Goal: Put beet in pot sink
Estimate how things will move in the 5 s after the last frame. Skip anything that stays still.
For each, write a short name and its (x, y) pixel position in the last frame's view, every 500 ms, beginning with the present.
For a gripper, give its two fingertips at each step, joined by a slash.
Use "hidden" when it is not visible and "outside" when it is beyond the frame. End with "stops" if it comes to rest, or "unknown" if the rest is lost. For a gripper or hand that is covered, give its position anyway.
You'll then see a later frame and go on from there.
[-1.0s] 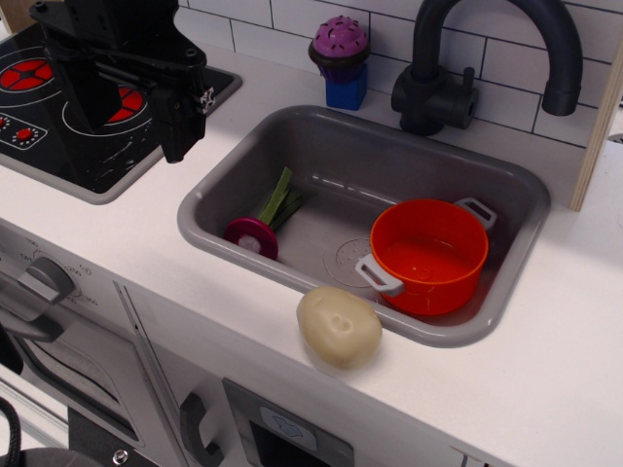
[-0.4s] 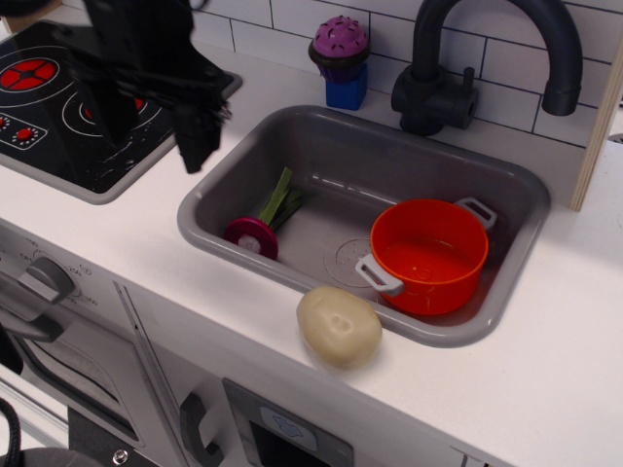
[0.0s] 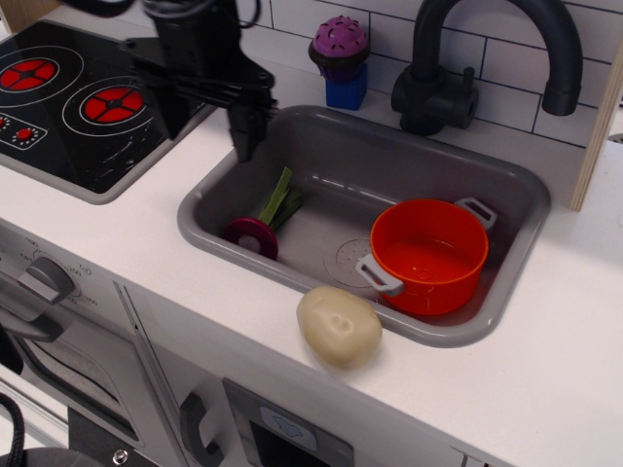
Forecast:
purple toy beet with green leaves: (264, 222) (264, 222) (264, 222) (265, 223) (267, 222) (263, 215) (302, 208) (351, 200) (401, 192) (419, 201) (417, 222)
black robot gripper: (172, 137)/(244, 161) (218, 164)/(285, 182) (237, 189)/(303, 205) (257, 209)/(321, 229) (265, 209)/(313, 226) (266, 199)/(284, 206) (305, 189)/(318, 193) (352, 178)/(367, 182) (400, 168)/(416, 171) (416, 160)/(449, 163) (412, 154)/(471, 157)

